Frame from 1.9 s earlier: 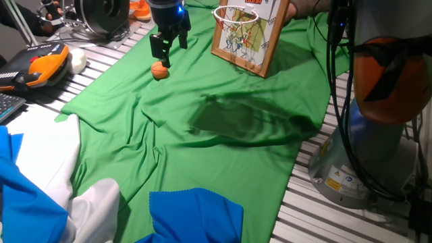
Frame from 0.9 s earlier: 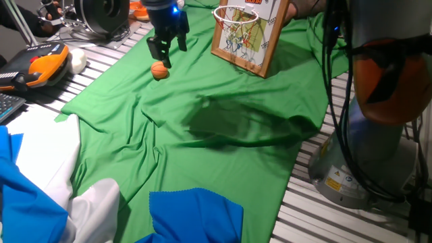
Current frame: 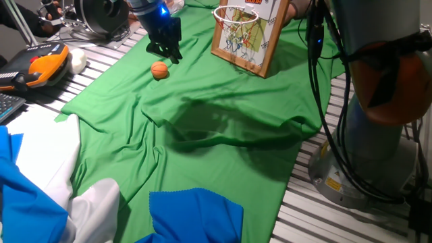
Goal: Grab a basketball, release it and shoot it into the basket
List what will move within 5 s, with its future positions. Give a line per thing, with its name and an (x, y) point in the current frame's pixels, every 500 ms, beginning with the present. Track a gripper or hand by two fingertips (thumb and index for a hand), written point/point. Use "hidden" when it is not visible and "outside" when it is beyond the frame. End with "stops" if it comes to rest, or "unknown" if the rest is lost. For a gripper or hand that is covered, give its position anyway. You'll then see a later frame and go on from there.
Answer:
human hand on the left: (56, 15)/(55, 4) (56, 15)/(55, 4) (56, 14)/(54, 4) (55, 14)/(54, 3) (56, 15)/(55, 4) (56, 15)/(55, 4) (54, 16)/(51, 5) (43, 17)/(33, 7) (38, 11)/(30, 3) stops
gripper: (175, 62)/(179, 57) (177, 59)/(177, 59) (177, 59)/(177, 59) (177, 59)/(177, 59) (177, 59)/(177, 59) (177, 59)/(177, 59) (177, 59)/(177, 59) (177, 59)/(177, 59) (176, 59)/(176, 59) (171, 58)/(177, 51) (165, 53)/(174, 43)

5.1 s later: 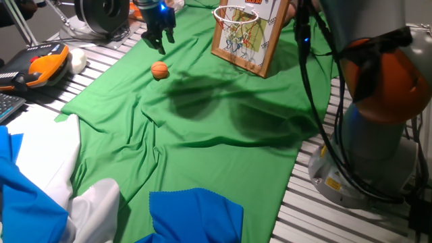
gripper: (160, 52)/(168, 42) (151, 53)/(161, 39) (152, 52)/(160, 42) (150, 53)/(161, 40) (148, 53)/(162, 38) (147, 56)/(161, 41) (147, 57)/(162, 42) (149, 57)/(161, 45) (147, 64)/(161, 51) (150, 69)/(162, 58) (152, 71)/(163, 60)

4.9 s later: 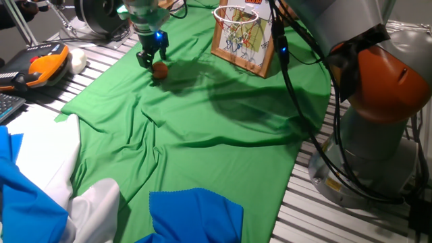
small orange basketball: (160, 70) (160, 70) (164, 61) (167, 52) (173, 40) (172, 28) (170, 26) (170, 26) (177, 16) (180, 13) (180, 13)
wood-framed basketball hoop: (246, 32) (246, 32) (246, 32) (246, 32) (246, 32) (236, 19) (225, 12) (221, 20) (219, 24) stops
human hand on the right: (284, 22)/(277, 17) (284, 22)/(277, 17) outside outside outside outside outside (256, 15)/(248, 11) stops
gripper: (151, 70)/(162, 59) (152, 73)/(164, 61) (155, 72)/(162, 63) (161, 59)/(167, 50) (168, 44)/(174, 35) (167, 33)/(173, 23) (165, 28)/(173, 19) (165, 28)/(173, 19) (168, 24)/(176, 15) (177, 13)/(185, 4) (174, 16)/(183, 8)

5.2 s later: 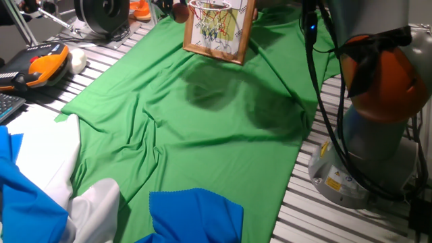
wood-framed basketball hoop: (218, 25) (218, 25) (222, 25) (236, 30) (240, 35) (241, 35) (246, 34) (248, 34) (241, 34) (241, 35) (247, 36)
human hand on the left: (41, 12)/(34, 4) outside outside outside outside outside (43, 3)/(36, 1) outside outside outside outside
human hand on the right: (255, 17)/(246, 12) (255, 17)/(246, 12) (255, 17)/(246, 12) outside (276, 21)/(268, 19) (271, 27)/(265, 22) (268, 32)/(264, 23) (267, 28)/(262, 22) (263, 33)/(258, 24) (266, 26)/(260, 20) (275, 21)/(268, 17)
gripper: (174, 16)/(183, 7) (176, 13)/(185, 3) outside outside outside outside outside outside outside outside (215, 2)/outside

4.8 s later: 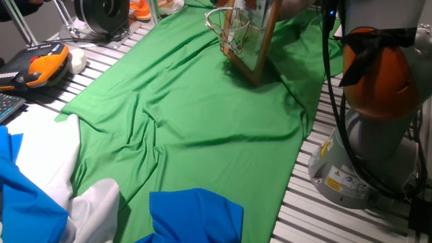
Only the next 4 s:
small orange basketball: hidden hidden hidden hidden (179, 84) (96, 111) (30, 130) (10, 133) (2, 134)
human hand on the right: (275, 20)/(268, 17) (275, 22)/(268, 18) (273, 21)/(266, 17) (274, 21)/(267, 17) (276, 20)/(269, 17) (278, 20)/(271, 17) (280, 20)/(272, 17) (283, 20)/(275, 17) (285, 20)/(277, 17)
gripper: outside (215, 3)/outside (215, 3)/outside (210, 3)/outside (206, 1)/outside outside outside outside outside

